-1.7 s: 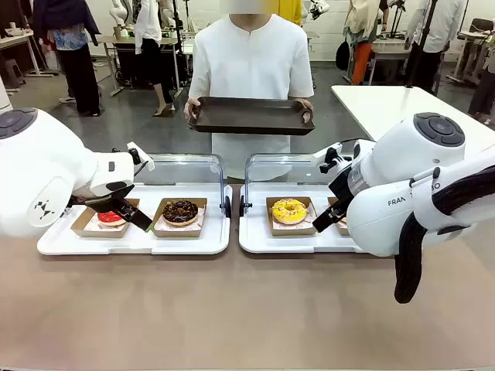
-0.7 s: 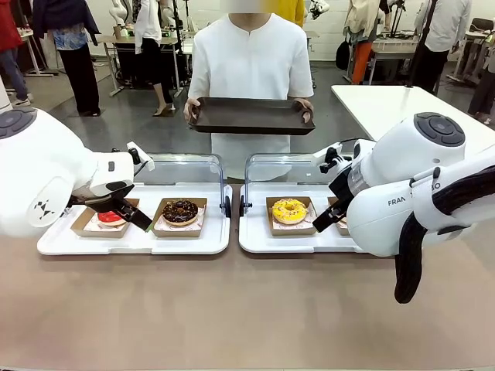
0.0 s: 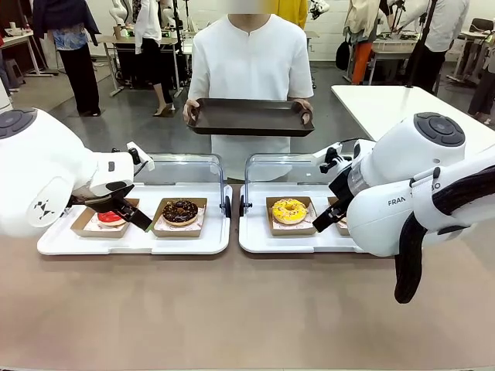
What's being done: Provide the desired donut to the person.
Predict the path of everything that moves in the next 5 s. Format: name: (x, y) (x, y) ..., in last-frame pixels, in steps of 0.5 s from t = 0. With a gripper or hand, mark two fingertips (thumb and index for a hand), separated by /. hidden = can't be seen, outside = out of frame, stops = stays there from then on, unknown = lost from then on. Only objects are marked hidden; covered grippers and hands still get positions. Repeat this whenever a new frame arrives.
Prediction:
robot's left gripper: (148, 229)/(123, 212) (118, 203)/(93, 182) (81, 176)/(53, 153) (72, 175)/(43, 153) (72, 175)/(44, 152) (68, 165)/(56, 147) (31, 145)/(37, 127) outside outside outside outside
robot's right gripper: (342, 211)/(317, 228) (360, 190)/(331, 206) (396, 167)/(363, 189) (408, 159)/(372, 183) (407, 160)/(372, 184) (431, 148)/(411, 165) (467, 149)/(464, 161) outside outside outside outside

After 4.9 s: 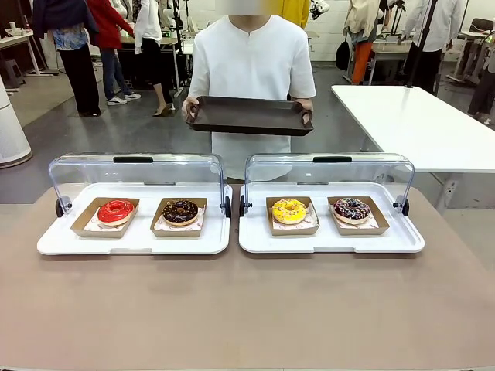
hand on the left: (197, 103)/(189, 119) (194, 114)/(186, 134) (191, 125)/(182, 148) (188, 134)/(180, 159) (187, 130)/(182, 156) (187, 127)/(183, 153) (186, 124)/(183, 150) (186, 122)/(183, 148) (187, 122)/(184, 147) (188, 124)/(185, 148) (189, 126)/(187, 149)
robot's left gripper: outside outside outside outside outside outside outside outside (37, 201)/(63, 169) (106, 216)/(125, 189) (132, 220)/(147, 193)

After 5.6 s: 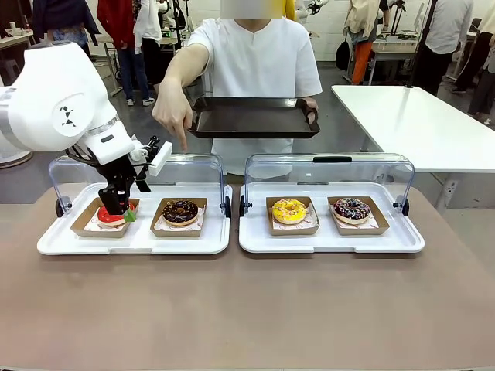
hand on the left: (189, 127)/(185, 151) (189, 128)/(185, 153) (189, 128)/(185, 153) (186, 129)/(183, 153) (186, 128)/(183, 154) (187, 128)/(184, 154) (187, 128)/(185, 154) (187, 129)/(185, 154) (187, 130)/(184, 155) (191, 123)/(187, 141) (194, 112)/(189, 127)
robot's left gripper: (132, 220)/(147, 193) (134, 226)/(150, 199) (144, 238)/(158, 213) (149, 239)/(161, 215) (147, 240)/(158, 216) (149, 243)/(160, 220) (151, 244)/(161, 222) (157, 240)/(159, 234) (157, 240)/(159, 234) (158, 235)/(159, 235) (150, 224)/(150, 223)

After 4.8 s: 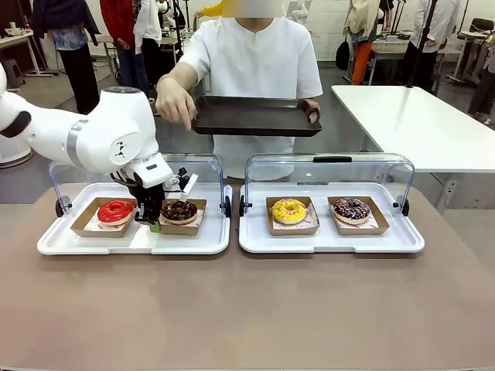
chocolate donut in a cardboard box: (179, 216) (160, 205) (147, 191) (151, 165) (152, 164) (152, 164) (153, 162) (161, 141) (180, 110) (193, 109) (195, 120)
black serving tray: (256, 116) (252, 121) (247, 117) (247, 117) (245, 120) (240, 129) stops
hand on the left: (194, 117)/(189, 130) (195, 104)/(189, 122) (195, 105)/(186, 118) (194, 105)/(186, 118) (191, 107)/(182, 122) (182, 113)/(173, 130) (179, 116)/(170, 132) stops
hand on the right: (306, 101)/(312, 121) (302, 103)/(311, 124) (302, 104)/(306, 122) (302, 104)/(306, 121) (303, 105)/(309, 124) (303, 113)/(309, 135) stops
robot's left gripper: (156, 230)/(156, 230) (132, 216)/(132, 216) (113, 204)/(113, 204) (119, 179)/(119, 178) (122, 177)/(122, 177) (121, 177)/(121, 177) (121, 177)/(121, 177) (128, 148)/(128, 148) (159, 117)/(159, 116) (171, 115)/(171, 114) (173, 128)/(174, 128)

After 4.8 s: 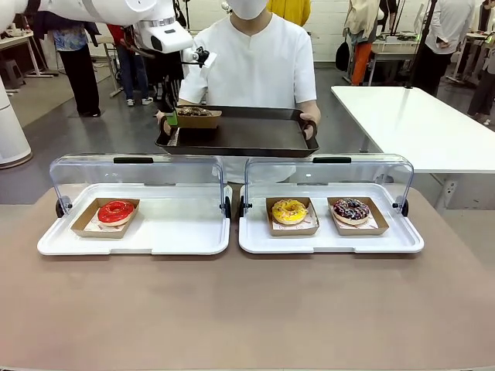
chocolate donut in a cardboard box: (195, 117) (194, 124) (195, 125) (197, 125) (194, 125) (191, 121) (186, 119) (187, 116) (193, 110) (204, 110) (207, 117)
black serving tray: (237, 131) (239, 134) (241, 134) (243, 133) (241, 133) (237, 128) (232, 126) (233, 124) (238, 117) (245, 116) (246, 123)
hand on the left: (176, 115)/(167, 131) (177, 117)/(169, 133) (180, 117)/(171, 133) (181, 116)/(173, 132) (179, 116)/(170, 133) (170, 109)/(162, 123) (164, 107)/(157, 121) (165, 106)/(158, 120) (172, 102)/(165, 116) (184, 102)/(178, 116) (188, 110)/(183, 123)
hand on the right: (302, 116)/(308, 137) (303, 118)/(310, 139) (305, 118)/(312, 139) (307, 117)/(314, 138) (306, 116)/(311, 138) (302, 111)/(306, 133) (297, 109)/(302, 131) (296, 106)/(301, 127) (299, 102)/(304, 120) (299, 102)/(305, 118) (297, 108)/(302, 125)
robot's left gripper: (174, 124)/(174, 124) (170, 134)/(176, 123) (168, 131)/(178, 116) (168, 130)/(178, 115) (162, 130)/(175, 115) (118, 146)/(136, 125) (93, 170)/(112, 144) (95, 169)/(114, 144) (91, 161)/(106, 138) (20, 127)/(37, 110) (22, 172)/(34, 147)

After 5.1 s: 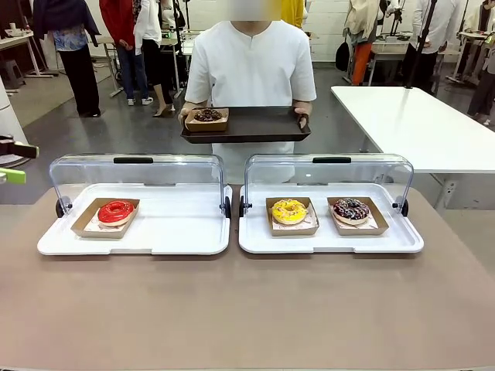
chocolate donut in a cardboard box: (207, 119) (206, 117) (203, 115) (200, 117) (199, 119) (199, 119) (198, 120) stops
black serving tray: (246, 124) (244, 123) (241, 120) (239, 123) (237, 124) (236, 124) (235, 125) stops
hand on the left: (189, 112)/(183, 124) (187, 111)/(182, 123) (185, 110)/(179, 122) (182, 111)/(177, 124) (181, 113)/(176, 125) (180, 113)/(175, 126) (180, 114)/(174, 127) stops
hand on the right: (296, 110)/(302, 127) (296, 109)/(301, 126) (316, 100)/(306, 115) (305, 67)/(310, 67) (296, 77)/(304, 81) (289, 117)/(293, 136) (287, 133)/(289, 157) (287, 130)/(289, 156) (286, 128)/(289, 154) stops
robot's right gripper: outside outside outside outside outside outside outside outside (485, 167)/(491, 188) (390, 177)/(387, 203) (379, 209)/(386, 238)

